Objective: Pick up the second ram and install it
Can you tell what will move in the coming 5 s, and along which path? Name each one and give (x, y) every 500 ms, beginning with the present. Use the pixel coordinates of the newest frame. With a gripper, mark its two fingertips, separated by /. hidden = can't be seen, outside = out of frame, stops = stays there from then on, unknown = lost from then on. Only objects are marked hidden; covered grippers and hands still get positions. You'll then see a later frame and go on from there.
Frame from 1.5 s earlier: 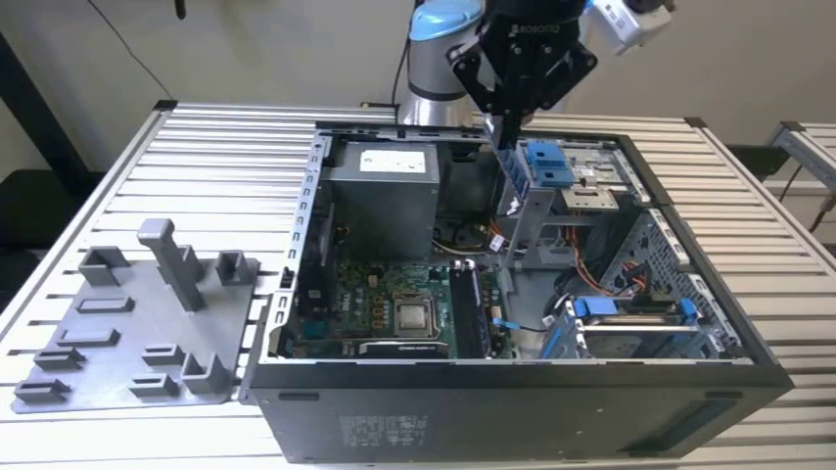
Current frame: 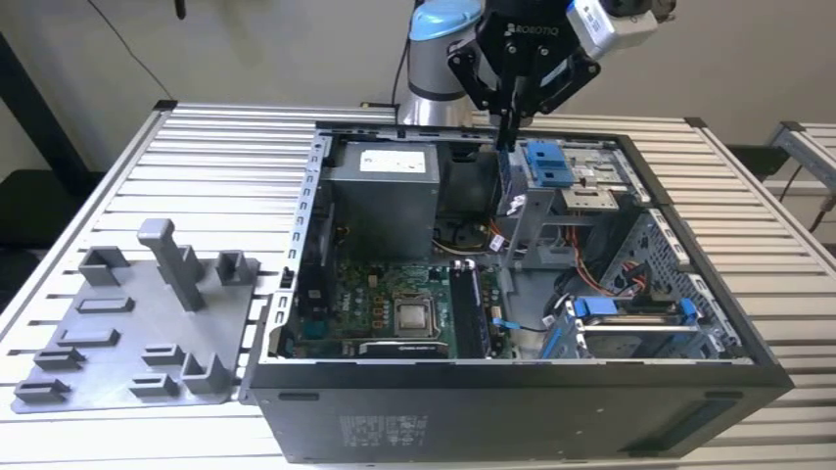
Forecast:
RAM stick: (506, 164) (506, 165) (506, 166) (506, 167) (505, 172) (504, 178) (504, 184) (503, 190) (502, 195) (501, 201) (500, 206)
gripper: (505, 144)/(501, 143) (505, 144)/(501, 144) (505, 144)/(501, 144) (505, 145)/(501, 145) (506, 149)/(502, 149) (506, 155)/(502, 155) (505, 162)/(501, 162) (503, 169)/(500, 169) (502, 176)/(498, 176) (500, 182)/(497, 182) (499, 187)/(496, 187)

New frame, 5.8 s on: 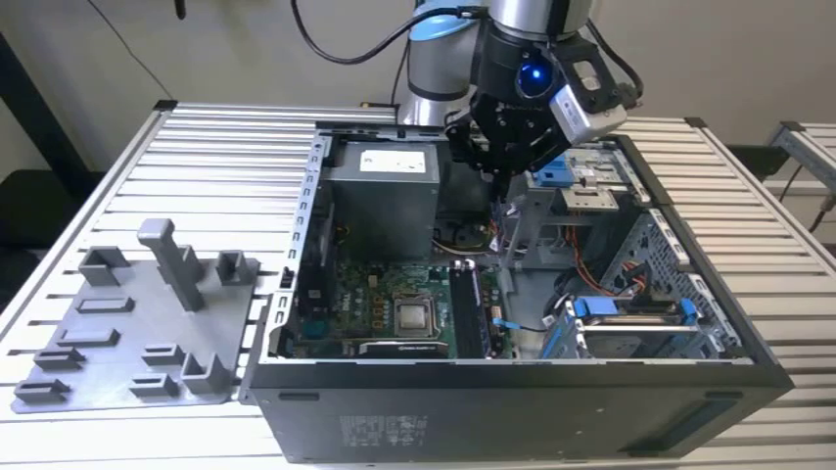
RAM stick: (498, 215) (498, 224) (497, 234) (496, 244) (492, 253) (489, 262) (485, 272) (481, 281) (477, 284) (473, 288) (468, 292)
gripper: (498, 195)/(494, 195) (497, 202)/(493, 202) (496, 212)/(493, 212) (496, 224)/(493, 224) (494, 233)/(491, 233) (492, 244)/(489, 244) (488, 252)/(485, 252) (482, 259)/(479, 259) (477, 264)/(474, 264) (474, 269)/(471, 269) (469, 274)/(466, 274)

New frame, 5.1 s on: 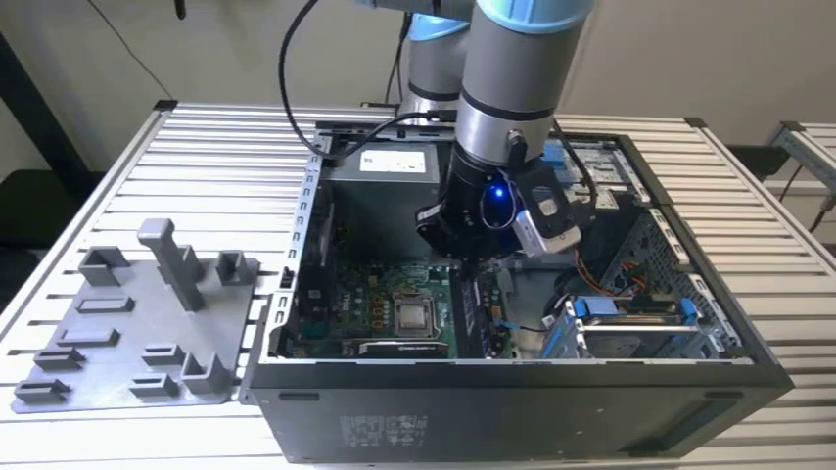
RAM stick: (468, 292) (466, 295) (465, 297) (464, 298) (463, 301) (463, 304) stops
gripper: (468, 275)/(465, 275) (467, 280)/(463, 280) (466, 285)/(463, 285) (466, 285)/(463, 285) (465, 289)/(462, 289) (465, 292)/(462, 292) stops

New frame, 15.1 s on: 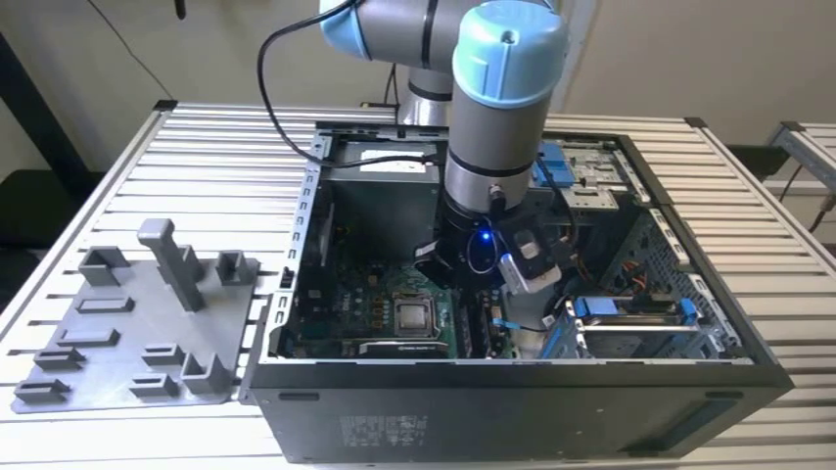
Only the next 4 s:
gripper: (467, 302)/(464, 302) (467, 303)/(464, 303) (467, 303)/(463, 303) (472, 296)/(462, 296) (475, 285)/(464, 285) (472, 280)/(467, 280) (469, 276)/(469, 276) stops

